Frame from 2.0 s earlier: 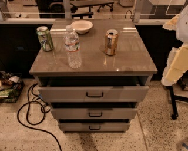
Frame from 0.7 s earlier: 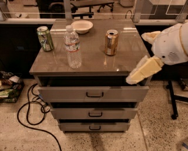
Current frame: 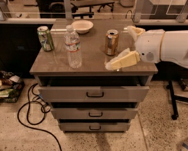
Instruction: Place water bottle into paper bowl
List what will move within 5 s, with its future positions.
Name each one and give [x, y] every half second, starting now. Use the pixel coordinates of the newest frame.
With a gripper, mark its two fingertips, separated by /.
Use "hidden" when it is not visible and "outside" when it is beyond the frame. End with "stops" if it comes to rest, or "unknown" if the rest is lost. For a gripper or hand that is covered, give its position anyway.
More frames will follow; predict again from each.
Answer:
white robot gripper with yellow fingers: [107, 67]/[128, 28] [103, 65]/[124, 27] [98, 66]/[119, 29] [89, 66]/[111, 33] [78, 65]/[101, 36] [74, 63]/[97, 37] [70, 61]/[94, 39] [67, 59]/[91, 36] [64, 56]/[85, 35] [62, 54]/[80, 36] [62, 52]/[76, 38]

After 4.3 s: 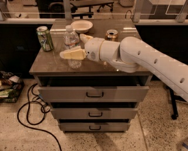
clear plastic water bottle: [73, 48] [72, 48] [71, 49] [71, 46] [74, 39] [78, 29] [81, 17] [79, 15] [78, 12] [79, 9] [79, 7]
white robot gripper with yellow fingers: [61, 55]/[81, 36] [62, 53]/[77, 37] [63, 50]/[74, 39] [64, 46]/[72, 37] [67, 39]/[75, 29] [72, 30]/[79, 21] [75, 18]/[82, 11] [73, 16]/[80, 9] [72, 12]/[79, 6] [73, 9]/[79, 4] [73, 6]/[80, 1]

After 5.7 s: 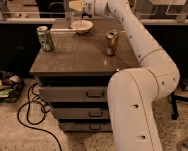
clear plastic water bottle: [76, 6] [76, 4] [78, 4] [81, 5] [82, 6] [81, 7] [80, 8] [80, 9] [81, 9] [81, 10] [80, 11]
white robot gripper with yellow fingers: [70, 5]/[77, 1] [70, 3]/[77, 0] [73, 3]/[79, 0] [75, 4]/[83, 1] [76, 5]/[83, 1] [75, 6]/[83, 2] [75, 6]/[82, 3] [75, 7]/[82, 4] [75, 8]/[82, 5] [75, 9]/[82, 5] [74, 10]/[81, 7]

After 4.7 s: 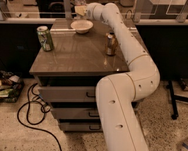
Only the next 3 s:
clear plastic water bottle: [81, 10] [80, 11] [78, 13] stops
orange soda can: [111, 42] [111, 42] [110, 42] [109, 41] [109, 41] [108, 41] [106, 41]
white robot gripper with yellow fingers: [75, 9]/[82, 5] [74, 11]/[81, 7] [73, 13]/[80, 9] [73, 14]/[80, 10] stops

